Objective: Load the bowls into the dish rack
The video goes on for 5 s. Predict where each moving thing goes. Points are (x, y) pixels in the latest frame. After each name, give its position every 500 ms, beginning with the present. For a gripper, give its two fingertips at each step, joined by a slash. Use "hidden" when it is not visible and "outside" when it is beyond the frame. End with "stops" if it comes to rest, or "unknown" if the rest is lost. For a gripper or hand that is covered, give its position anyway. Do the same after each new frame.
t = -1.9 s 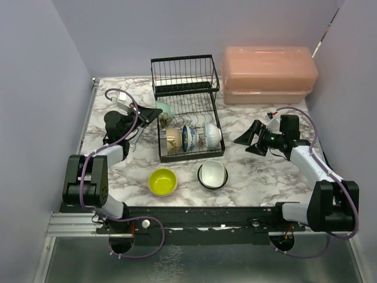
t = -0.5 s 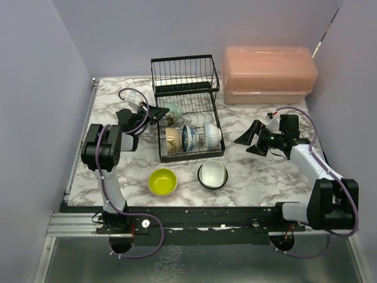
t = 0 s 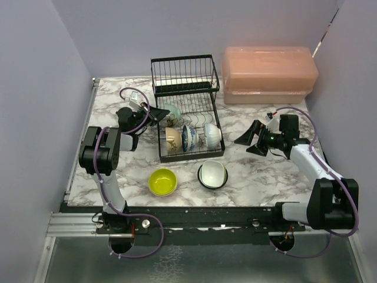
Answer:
robot's left gripper: (168, 110)/(168, 110) (167, 112)/(167, 112) (168, 112)/(168, 112) (163, 114)/(167, 111) (151, 108)/(162, 103) (131, 117)/(148, 113) (139, 144)/(153, 139) (161, 162)/(174, 160) (179, 168)/(193, 171) (215, 173)/(224, 177) (226, 176)/(230, 178)
robot's right gripper: (236, 141)/(246, 149) (235, 142)/(246, 150) (235, 142)/(246, 150) (235, 142)/(246, 150) (233, 138)/(244, 145) (228, 141)/(239, 147) (228, 144)/(239, 150) (228, 146)/(239, 152) stops

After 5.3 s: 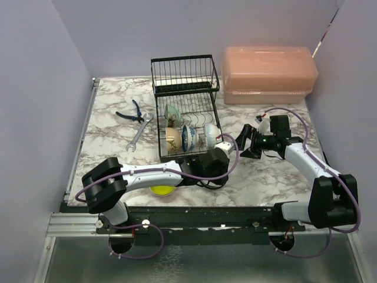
square lime bowl with white interior: (213, 173) (215, 166) (217, 158) (206, 143) (194, 134) (187, 134) (186, 134) (184, 135) (187, 133) (193, 131) (192, 123)
robot's left gripper: (227, 178)/(228, 179) (229, 178)/(229, 178) (229, 163)/(229, 163) (212, 144)/(212, 144) (194, 131)/(194, 131) (191, 132)/(191, 132) (190, 131)/(190, 131) (188, 131)/(188, 130) (185, 132)/(187, 126) (175, 134)/(179, 124) (156, 132)/(164, 122)
robot's right gripper: (228, 148)/(240, 154) (229, 144)/(241, 150) (232, 138)/(244, 141) (230, 134)/(242, 134) (199, 144)/(214, 136) (185, 142)/(200, 132) (185, 140)/(195, 133) (183, 140)/(193, 133) (184, 142)/(193, 135) (197, 133)/(206, 128) (196, 133)/(203, 126)

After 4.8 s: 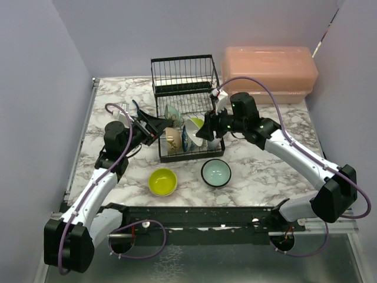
square lime bowl with white interior: (195, 130) (187, 113) (182, 89) (174, 74) (167, 75) (166, 80) stops
robot's left gripper: (163, 130)/(171, 121) (148, 134)/(156, 124) (139, 133)/(152, 128) (135, 140)/(150, 136) stops
robot's right gripper: (197, 134)/(205, 128) (190, 119)/(196, 110) (187, 101)/(192, 89) (177, 83)/(180, 69) (172, 86)/(173, 73) (172, 90)/(171, 77) (172, 92)/(170, 80) (172, 93)/(170, 81) (174, 98)/(170, 78) (172, 101)/(169, 80) (175, 106)/(172, 88)

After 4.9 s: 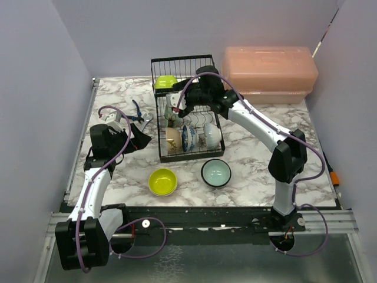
round yellow-green bowl: (163, 182) (163, 182) (163, 182) (163, 182) (163, 182) (164, 179) (166, 175) (168, 174) (175, 170) (171, 175) (170, 176)
round white bowl: (163, 183) (163, 183) (163, 183) (163, 183) (163, 183) (164, 180) (166, 177) (168, 176) stops
robot's left gripper: (135, 141)/(150, 137) (135, 141)/(150, 137) (136, 141)/(151, 138) (152, 150)/(167, 148) (164, 169)/(177, 166) (176, 178)/(181, 178) (178, 177)/(179, 177) (180, 171)/(180, 171) (184, 169)/(184, 169) (178, 172)/(182, 171) (174, 173)/(187, 173)
robot's right gripper: (175, 105)/(171, 88) (173, 106)/(171, 84) (170, 105)/(172, 81) (187, 126)/(195, 102) (198, 140)/(210, 123) (205, 138)/(220, 127) (205, 140)/(220, 130) (203, 140)/(218, 131) stops

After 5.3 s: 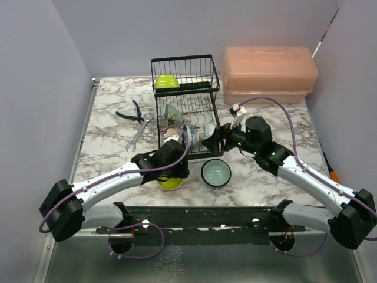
round yellow-green bowl: (170, 176) (172, 174) (175, 171) (181, 164) (183, 152) (184, 141) (189, 141) (190, 140) (194, 140) (208, 135) (210, 129)
round white bowl: (170, 177) (172, 176) (176, 173) (186, 174) stops
robot's left gripper: (176, 172)/(189, 173) (185, 175)/(188, 175) (188, 171)/(188, 171) (189, 164)/(189, 164) (188, 154)/(188, 154) (188, 148)/(188, 148) (195, 151)/(195, 151) (196, 151)/(196, 151) (189, 143)/(203, 158) (183, 140)/(199, 148) (156, 131)/(169, 128)
robot's right gripper: (202, 142)/(217, 134) (203, 141)/(218, 133) (203, 140)/(219, 132) (204, 141)/(219, 135) (196, 143)/(210, 142) (189, 146)/(199, 147) (184, 140)/(194, 142) (186, 142)/(193, 143) (190, 141)/(199, 142) (206, 136)/(215, 134) (210, 134)/(219, 131)

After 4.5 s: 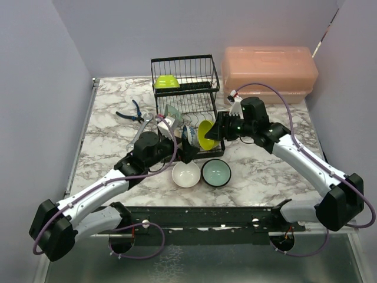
round yellow-green bowl: (208, 135) (210, 129) (210, 123) (202, 99) (195, 75) (196, 76) (199, 79) (199, 80) (199, 80) (196, 78) (194, 75)
robot's left gripper: (184, 140)/(200, 148) (156, 131)/(170, 128) (141, 135)/(156, 131) (137, 140)/(154, 139) stops
robot's right gripper: (206, 136)/(215, 134) (210, 134)/(219, 131) (209, 127)/(217, 118) (206, 113)/(210, 98) (198, 85)/(201, 69) (201, 78)/(201, 64) (203, 85)/(202, 72) (203, 87)/(202, 74) (202, 87)/(200, 74) (202, 89)/(199, 73) (202, 91)/(200, 72)

